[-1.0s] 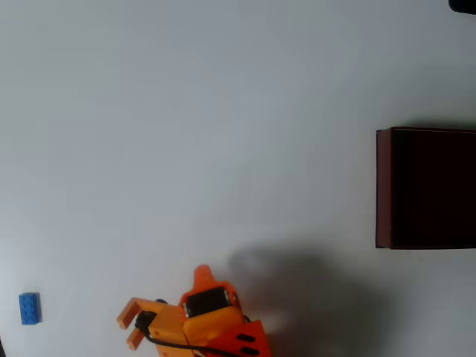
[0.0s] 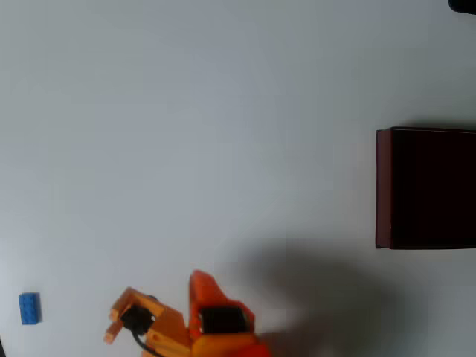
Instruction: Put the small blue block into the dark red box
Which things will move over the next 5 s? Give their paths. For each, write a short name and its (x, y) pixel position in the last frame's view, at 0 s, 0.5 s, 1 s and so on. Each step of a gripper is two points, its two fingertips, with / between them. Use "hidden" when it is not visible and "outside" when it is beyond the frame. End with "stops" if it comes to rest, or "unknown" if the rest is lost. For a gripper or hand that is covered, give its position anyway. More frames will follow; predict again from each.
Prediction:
orange robot gripper: (197, 271)/(199, 278) (175, 306)/(171, 311) (142, 340)/(123, 345) (82, 353)/(50, 354) (46, 346)/(12, 346) (37, 336)/(4, 336) (39, 329)/(7, 328) (42, 324)/(11, 323) (45, 321)/(14, 319) (47, 317)/(17, 315) (63, 302)/(37, 298)

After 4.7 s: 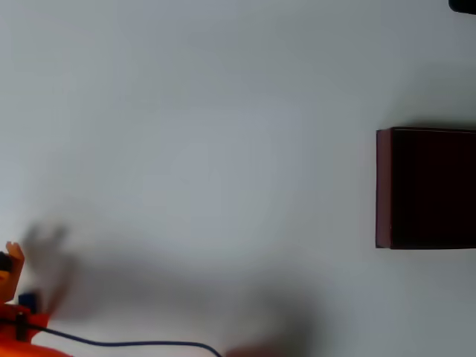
small blue block: (30, 309) hidden hidden hidden (308, 199) hidden hidden hidden (420, 181) stops
orange robot gripper: (48, 315)/(18, 313) (73, 293)/(49, 288) (98, 271)/(80, 264) (214, 233)/(194, 235) (344, 198)/(321, 210) (426, 190)/(403, 202) (420, 190)/(394, 198) (325, 211)/(314, 220) (231, 232)/(233, 242) (195, 268)/(198, 275) (193, 268)/(197, 276)

